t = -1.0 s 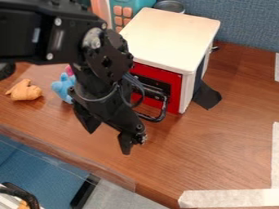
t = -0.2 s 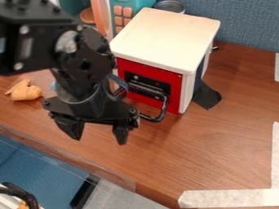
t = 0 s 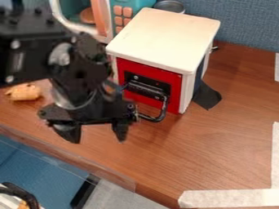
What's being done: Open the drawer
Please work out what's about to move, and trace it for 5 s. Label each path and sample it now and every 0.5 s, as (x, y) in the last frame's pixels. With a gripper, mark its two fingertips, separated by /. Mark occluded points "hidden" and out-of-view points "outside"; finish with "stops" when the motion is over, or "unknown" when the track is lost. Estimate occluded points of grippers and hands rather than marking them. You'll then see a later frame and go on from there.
red-fronted drawer with black handle: (149, 86) (149, 86) (149, 86) (149, 86) (149, 86) (148, 87) (147, 90) (145, 93) (141, 99) (136, 105) (133, 109)
yellow toy pepper: hidden hidden hidden hidden hidden hidden hidden hidden (141, 75) (138, 79) (134, 83)
blue cloth: hidden hidden hidden hidden hidden hidden hidden hidden (152, 79) (149, 83) (146, 88)
black robot gripper: (76, 143)/(122, 141) (86, 141)/(125, 126) (93, 137)/(124, 114) (104, 137)/(131, 112) (115, 136)/(138, 111) (124, 135)/(143, 111) (128, 134)/(140, 119) (129, 137)/(136, 128) (120, 152)/(127, 143) (112, 165)/(119, 156) (108, 173)/(115, 163)

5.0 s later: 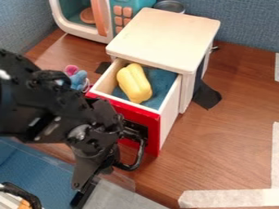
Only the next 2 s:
yellow toy pepper: (134, 83) (130, 89) stops
blue cloth: (146, 88) (142, 93) stops
black robot gripper: (108, 173)/(115, 163) (100, 183)/(110, 169) (85, 180)/(112, 154) (74, 156)/(116, 128) (75, 134)/(119, 112)

